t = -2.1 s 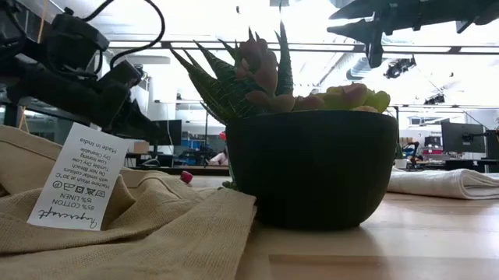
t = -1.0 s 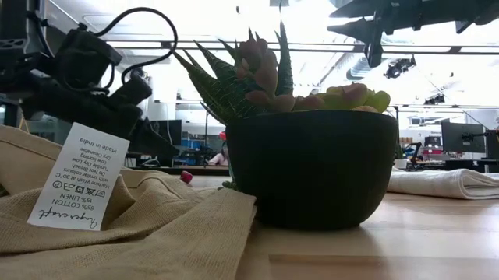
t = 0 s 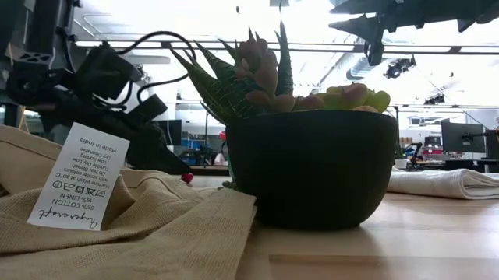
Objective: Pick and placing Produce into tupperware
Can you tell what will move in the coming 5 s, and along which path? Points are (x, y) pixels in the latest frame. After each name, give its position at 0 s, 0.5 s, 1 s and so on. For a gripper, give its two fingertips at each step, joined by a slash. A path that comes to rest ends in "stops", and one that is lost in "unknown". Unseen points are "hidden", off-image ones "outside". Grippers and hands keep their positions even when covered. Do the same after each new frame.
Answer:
small red toy produce: (187, 177) (187, 177) (196, 178) (197, 177) (198, 177) (199, 178) (202, 178) (205, 178) stops
robot's left gripper: (186, 168)/(189, 169) (188, 170)/(190, 171) (186, 175)/(188, 176) (192, 171)/(194, 173) (192, 176)/(193, 179) (193, 178)/(193, 180) (193, 177)/(194, 179) (204, 172)/(204, 173) (206, 175)/(207, 176) stops

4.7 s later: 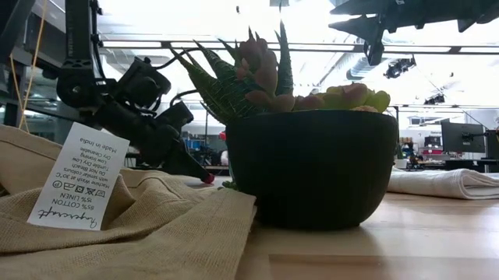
small red toy produce: (208, 178) (208, 178) (209, 178) (211, 176) (214, 172) (217, 169) hidden hidden hidden hidden (224, 32)
robot's left gripper: (208, 176)/(208, 176) (206, 179)/(206, 179) (206, 179)/(206, 179) (206, 179)/(206, 179) (203, 181)/(203, 181) (206, 175)/(205, 174) (227, 157)/(226, 156) (222, 127)/(221, 127) (213, 94)/(213, 93) (215, 63)/(215, 62) (224, 32)/(224, 31)
robot's right gripper: (330, 15)/(329, 24) (330, 15)/(329, 24) (330, 15)/(329, 24) (330, 15)/(329, 24) (330, 18)/(329, 27) (330, 21)/(329, 29) (330, 21)/(330, 30) (330, 22)/(330, 30) (329, 13)/(329, 22) (329, 1)/(328, 11) outside

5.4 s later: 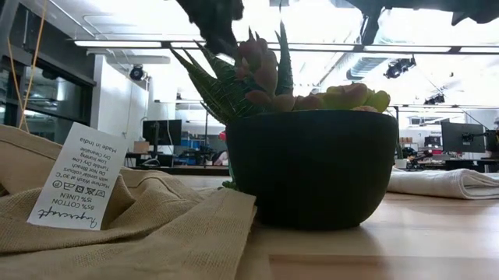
robot's left gripper: (238, 55)/(238, 54) (247, 102)/(248, 101) (254, 119)/(254, 118) (253, 125)/(253, 124) (253, 125)/(255, 123) (259, 94)/(261, 86) (239, 5)/outside outside outside outside (114, 3)/outside
robot's right gripper: outside outside outside outside/(330, 1) outside/(330, 1) outside/(330, 1) outside outside outside outside outside

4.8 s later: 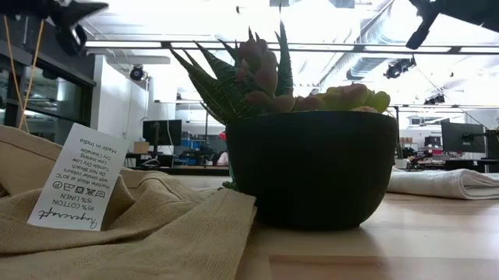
robot's left gripper: (107, 1)/outside outside (121, 15)/(116, 5) (122, 16)/(117, 6) (123, 50)/(118, 43) (108, 53)/(99, 45) (107, 50)/(99, 42) (112, 45)/(104, 37) (108, 50)/(99, 42) stops
robot's right gripper: outside outside outside outside outside/(379, 5) outside/(379, 5) outside/(379, 5) outside/(379, 7) outside/(379, 7) outside outside

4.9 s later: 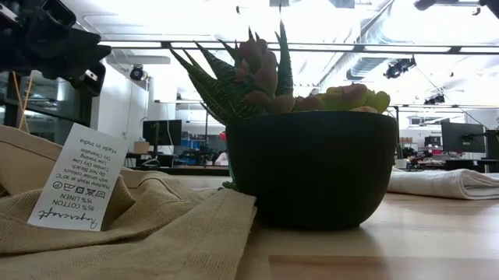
robot's right gripper: outside outside outside (411, 7)/(411, 7) (403, 37)/(403, 37) (397, 64)/(397, 64) (393, 69)/(393, 69) (389, 95)/(389, 95) (389, 99)/(389, 99) stops

